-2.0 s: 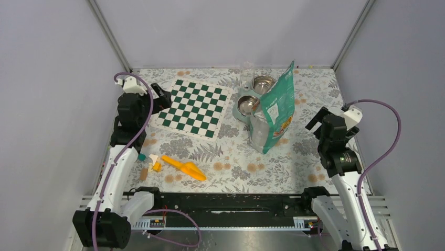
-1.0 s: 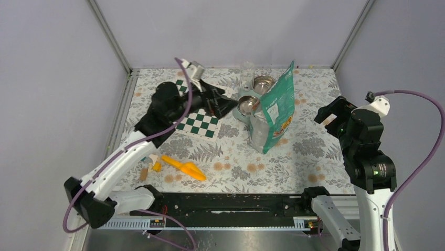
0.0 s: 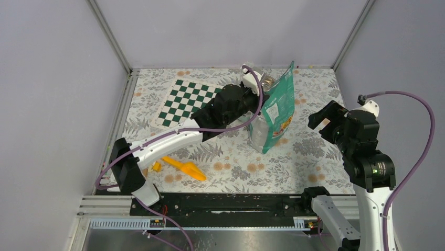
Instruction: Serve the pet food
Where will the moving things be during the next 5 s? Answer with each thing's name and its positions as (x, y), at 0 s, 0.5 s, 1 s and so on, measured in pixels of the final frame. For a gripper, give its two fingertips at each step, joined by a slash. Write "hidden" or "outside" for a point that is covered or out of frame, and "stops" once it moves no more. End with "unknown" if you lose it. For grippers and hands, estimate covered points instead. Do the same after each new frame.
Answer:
teal pet food bag: (274, 114) (269, 120) (253, 129) (236, 132) (234, 133) (226, 133) stops
robot's left gripper: (269, 95)/(269, 95) (266, 102)/(267, 102) (238, 115)/(238, 116) (218, 117)/(220, 117) (189, 93)/(206, 92) (197, 132)/(206, 129) (197, 116)/(205, 113) (198, 92)/(207, 91) (211, 99)/(215, 99) (215, 104)/(217, 105) (217, 106)/(219, 106)
robot's right gripper: (311, 116)/(329, 127) (314, 110)/(333, 122) (299, 124)/(314, 135) (271, 141)/(280, 148) (256, 139)/(266, 147) (247, 137)/(257, 145) (248, 125)/(260, 132) (254, 104)/(266, 109) (229, 101)/(238, 107) (219, 101)/(227, 107) (221, 102)/(227, 106)

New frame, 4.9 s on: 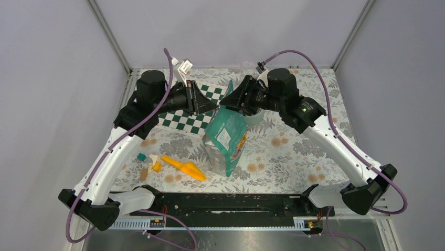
robot's left gripper: (217, 106)/(219, 106) (218, 107)/(219, 107) (218, 107)/(219, 107) (218, 107)/(218, 107) (219, 106)/(219, 106) (221, 105)/(222, 105) (223, 104)/(223, 104) (224, 104)/(224, 104) (222, 103)/(222, 103) (219, 98)/(219, 98) (224, 104)/(229, 107)
robot's right gripper: (221, 102)/(226, 106) (222, 102)/(225, 105) (220, 103)/(225, 106) (221, 103)/(221, 103) (224, 104)/(224, 104) (225, 105)/(225, 105) (226, 106)/(229, 108) (224, 104)/(228, 106) (224, 105)/(224, 105) (234, 108)/(234, 108) (228, 108)/(228, 108)

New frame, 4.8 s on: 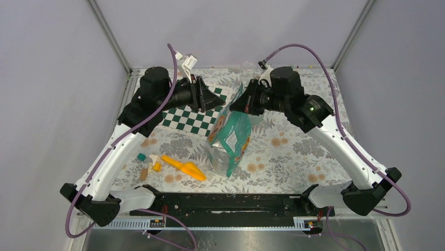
robot's left gripper: (220, 99)/(226, 102) (225, 108)/(228, 109) (228, 111)/(228, 111) (227, 107)/(227, 107) (224, 102)/(227, 102) (230, 109)/(234, 111) (231, 111)/(232, 112) (232, 111)/(232, 111) (231, 109)/(231, 110) (223, 103)/(223, 103) (228, 106)/(233, 109)
robot's right gripper: (230, 107)/(230, 107) (228, 109)/(228, 109) (228, 110)/(228, 110) (234, 110)/(234, 110) (237, 110)/(237, 110) (234, 109)/(234, 109) (233, 109)/(233, 109) (233, 110)/(237, 111) (234, 109)/(234, 109) (241, 112)/(241, 112) (235, 111)/(235, 111)

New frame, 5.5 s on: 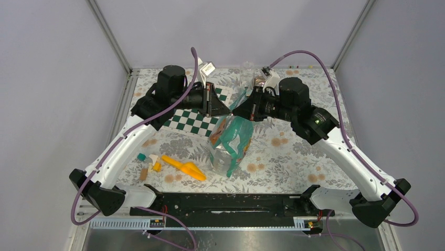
robot's left gripper: (232, 112)/(232, 113) (231, 114)/(231, 114) (227, 108)/(227, 108) (226, 105)/(231, 106) (233, 112)/(238, 114) (237, 114)/(237, 114) (236, 113)/(237, 113) (234, 111)/(235, 111) (227, 107)/(227, 107) (231, 111)/(237, 112) (234, 114)/(235, 114)
robot's right gripper: (233, 111)/(233, 111) (233, 112)/(233, 112) (241, 113)/(241, 113) (242, 114)/(242, 114) (242, 113)/(242, 113) (240, 114)/(242, 115) (238, 114)/(242, 116) (238, 113)/(238, 113) (244, 115)/(244, 115) (236, 115)/(236, 115) (235, 115)/(235, 115)

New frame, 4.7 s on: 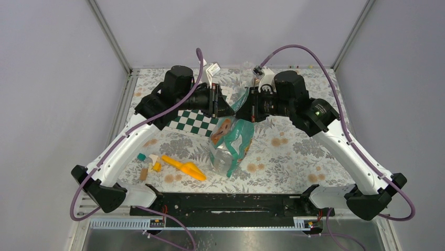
teal pet food bag: (232, 136) (232, 136) (232, 135) (236, 132) (239, 132) stops
orange plastic scoop: (185, 168) (185, 168) (185, 168) (185, 168) (185, 168) (185, 168) (185, 168) (185, 168) (187, 168) (188, 139) (200, 106)
robot's left gripper: (234, 113)/(236, 113) (232, 116)/(236, 118) (232, 116)/(232, 116) (221, 110)/(221, 110) (210, 83)/(210, 83) (200, 93)/(213, 95) (162, 138)/(179, 129) (165, 163)/(179, 149) (172, 162)/(177, 157) (174, 131)/(178, 128) (201, 84)/(206, 86)
robot's right gripper: (235, 115)/(235, 115) (234, 115)/(234, 115) (239, 116)/(239, 116) (257, 116)/(257, 116) (265, 105)/(265, 105) (255, 107)/(271, 102) (260, 102)/(278, 97) (259, 104)/(278, 99) (262, 103)/(281, 99) (261, 103)/(284, 98) (243, 91)/(261, 83)

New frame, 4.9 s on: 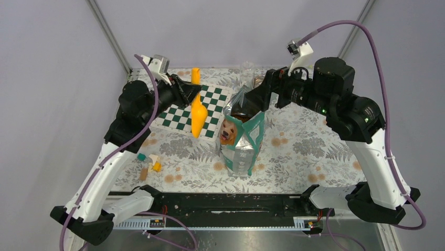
orange plastic scoop: (198, 106) (210, 108) (217, 105) (222, 94) (220, 95) (219, 76) (222, 71) (223, 75) (225, 78) (239, 75) (276, 83)
robot's left gripper: (197, 84)/(201, 86) (221, 89)/(224, 94) (222, 85)/(226, 92) (207, 89)/(219, 100) (221, 107)/(223, 112) (220, 91)/(221, 92) (225, 83)/(226, 84) (222, 87)/(223, 88) (223, 89)/(224, 90) (208, 79)/(225, 92) (228, 98)/(239, 103)
robot's right gripper: (247, 94)/(265, 86) (221, 78)/(233, 70) (218, 77)/(219, 76) (225, 65)/(229, 62) (222, 70)/(225, 65) (222, 67)/(235, 58) (215, 63)/(228, 60) (221, 71)/(225, 70) (219, 71)/(224, 71) (246, 61)/(251, 61) (286, 72)/(292, 72)

